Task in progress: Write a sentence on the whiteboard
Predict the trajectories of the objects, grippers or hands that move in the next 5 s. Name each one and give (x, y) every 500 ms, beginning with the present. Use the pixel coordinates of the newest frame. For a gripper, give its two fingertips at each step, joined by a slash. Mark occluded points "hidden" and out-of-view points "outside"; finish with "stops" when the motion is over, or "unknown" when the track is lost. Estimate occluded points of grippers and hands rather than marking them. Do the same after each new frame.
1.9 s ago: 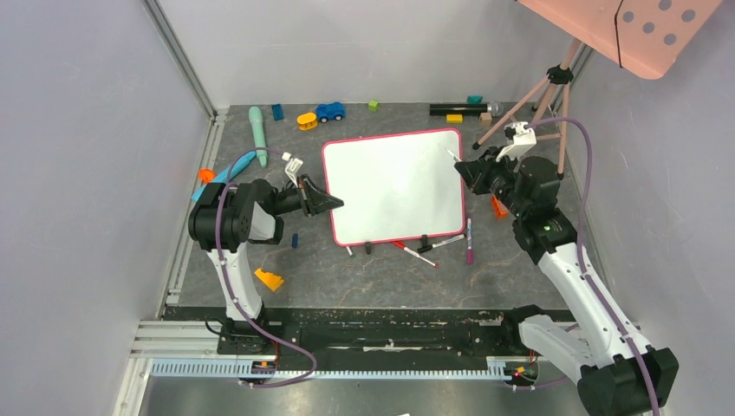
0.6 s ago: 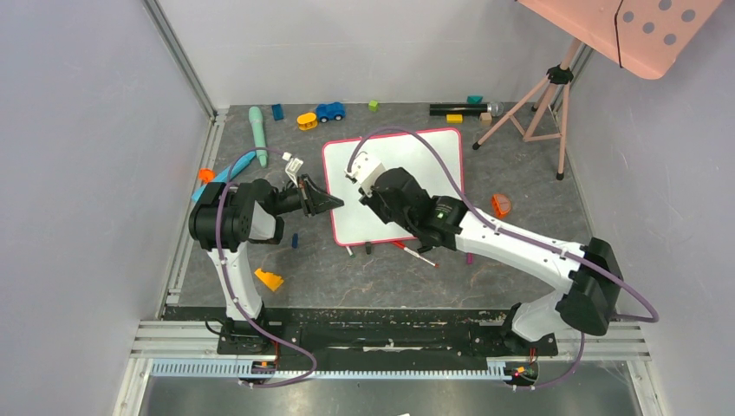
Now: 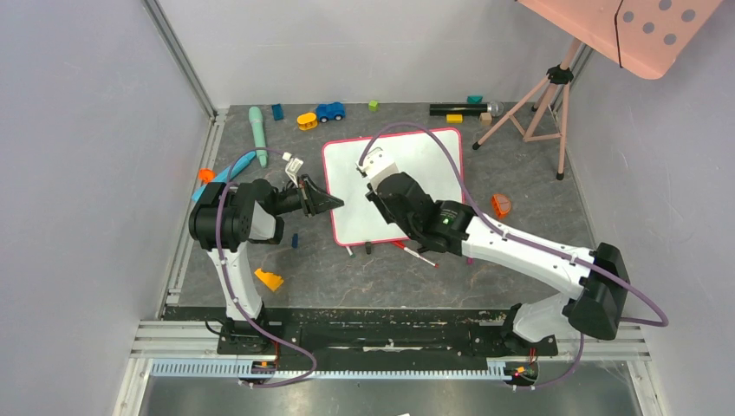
white marker with blue tip: (372, 195) (369, 209) (355, 196) (343, 182) (339, 169) (342, 164) (347, 162) (353, 158) stops
robot's right gripper: (383, 194)/(384, 193) (378, 211)/(379, 209) (363, 194)/(365, 192) (354, 172)/(356, 171) (346, 162)/(347, 161) (347, 160)/(349, 159) (351, 162)/(353, 161) (355, 155)/(356, 154) (359, 155)/(360, 154) (357, 156)/(358, 155) (350, 158)/(351, 157)

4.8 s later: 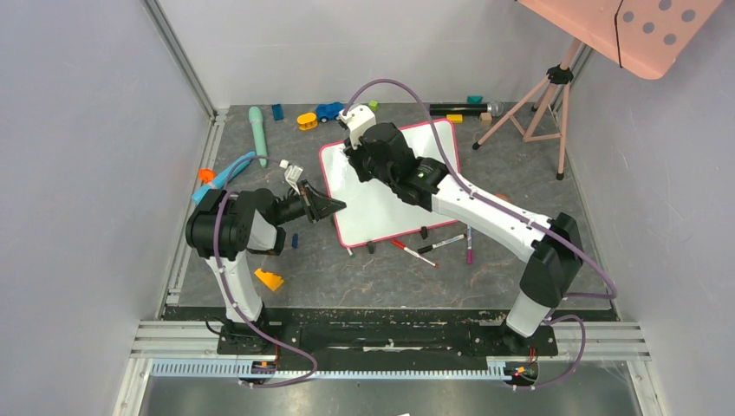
robot's right gripper: (353, 158)/(354, 157) (349, 159)/(350, 158) (348, 159)/(349, 158) (348, 160)/(350, 159) (349, 162)/(350, 161) (353, 173)/(354, 172) (352, 169)/(353, 168) (349, 160)/(351, 160) (349, 160)/(350, 159) (354, 174)/(356, 173) (352, 166)/(353, 166)

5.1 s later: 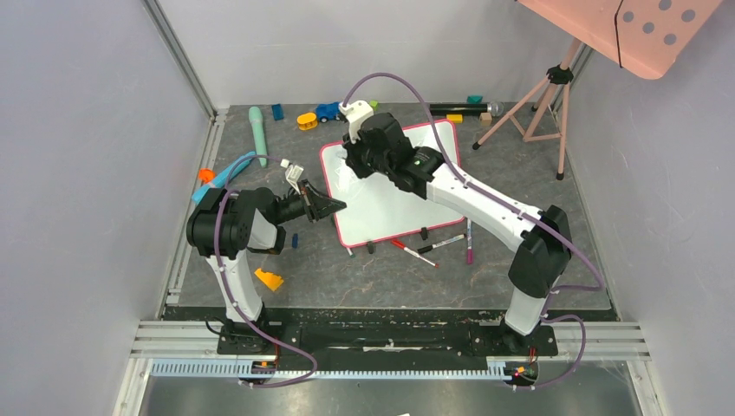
white marker with blue tip: (355, 161) (351, 160) (352, 157) (353, 155) (353, 157) (351, 163) (358, 163) (372, 160) (371, 158) (367, 155) (367, 153)
robot's right gripper: (350, 160)/(351, 159) (349, 159)/(351, 158) (352, 155)/(353, 154) (356, 154)/(357, 154) (361, 161)/(362, 161) (356, 171)/(357, 170) (355, 177)/(356, 176) (367, 161)/(369, 160) (370, 161)/(371, 161) (363, 157)/(365, 157) (370, 157)/(372, 156)

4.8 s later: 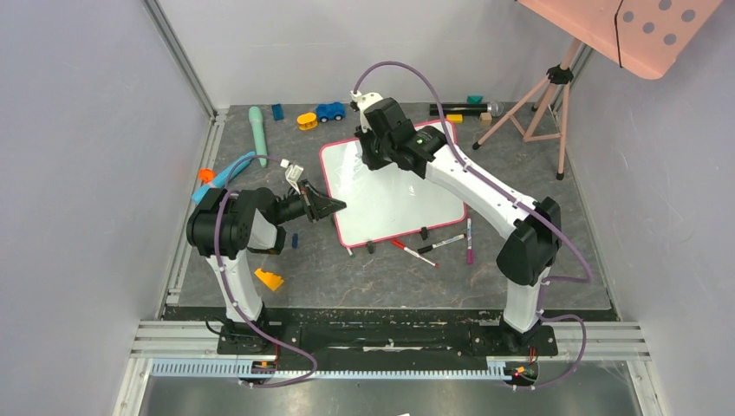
white marker with blue tip: (366, 153) (369, 153) (369, 159) (368, 155) (374, 155) (388, 160) (394, 156) (403, 149) stops
robot's left gripper: (344, 203)/(344, 203) (344, 203)/(344, 203) (344, 203)/(344, 203) (344, 203)/(344, 203) (344, 202)/(344, 203) (339, 201)/(348, 215) (337, 200)/(346, 216) (320, 186)/(336, 205) (247, 196)/(272, 179) (277, 223)/(297, 216) (287, 243)/(300, 239)
robot's right gripper: (367, 157)/(369, 157) (371, 157)/(372, 157) (373, 174)/(374, 173) (372, 160)/(373, 159) (374, 159)/(375, 158) (381, 154)/(382, 154) (386, 154)/(387, 153) (398, 144)/(400, 143) (408, 141)/(410, 140) stops

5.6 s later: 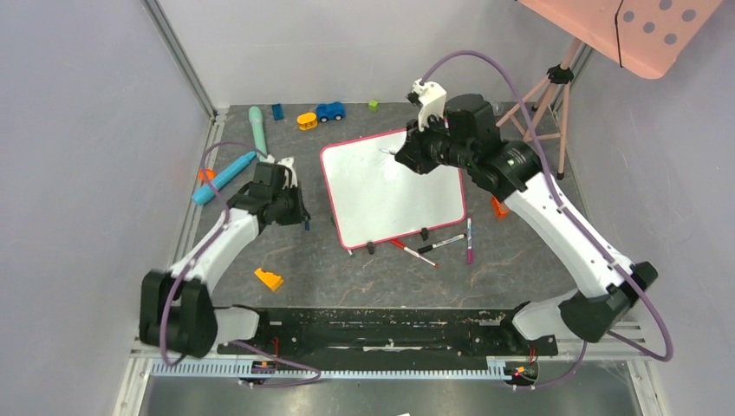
white marker with blue tip: (400, 156) (376, 161) (383, 186) (383, 187) (386, 188) (405, 183) (450, 201) (465, 240) (460, 251) (472, 234) hidden
blue marker cap: (307, 223) (351, 188) (359, 194) (359, 195) (359, 195) hidden hidden hidden hidden (456, 239) hidden
robot's left gripper: (307, 219)/(307, 219) (354, 184)/(354, 184) (361, 195)/(361, 195) (361, 196)/(361, 196) (362, 196)/(362, 196) (386, 195)/(386, 195) (434, 216)/(434, 216) (460, 257)/(460, 257) (452, 270)/(452, 270) (457, 249)/(459, 259) (390, 204)/(409, 220)
robot's right gripper: (397, 155)/(399, 154) (373, 160)/(375, 159) (383, 185)/(384, 184) (382, 188)/(383, 187) (381, 189)/(382, 189) (393, 191)/(394, 190) (437, 213)/(439, 212) (465, 255)/(466, 254) (457, 267)/(458, 267) (479, 247)/(480, 247) (524, 212)/(526, 212)

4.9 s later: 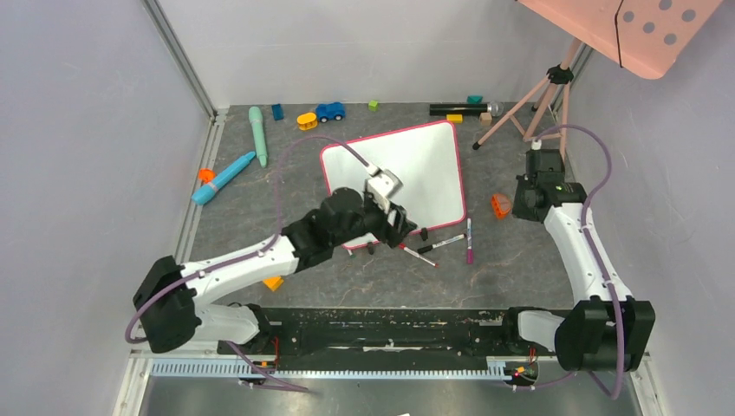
marker with magenta cap: (470, 241) (470, 241) (470, 241) (471, 236) (473, 209) (457, 186) (447, 171) (441, 181) (426, 207) (422, 225) (418, 230)
robot's left gripper: (398, 208)/(416, 225) (341, 194)/(366, 200) (338, 203)/(361, 210) (346, 208)/(367, 217) (407, 223)/(420, 239) (436, 202)/(445, 220) (446, 204)/(449, 210) (449, 207)/(449, 207) (411, 225)/(411, 225) (402, 236)/(402, 236) (404, 236)/(404, 236)
robot's right gripper: (521, 215)/(523, 215) (495, 210)/(524, 217) (471, 237)/(483, 239) (471, 242)/(472, 242) (469, 202)/(469, 202) (448, 171)/(448, 171) (445, 176)/(445, 176) (439, 181)/(446, 177) (420, 186)/(435, 180) (415, 220)/(427, 216) (421, 226)/(422, 226)

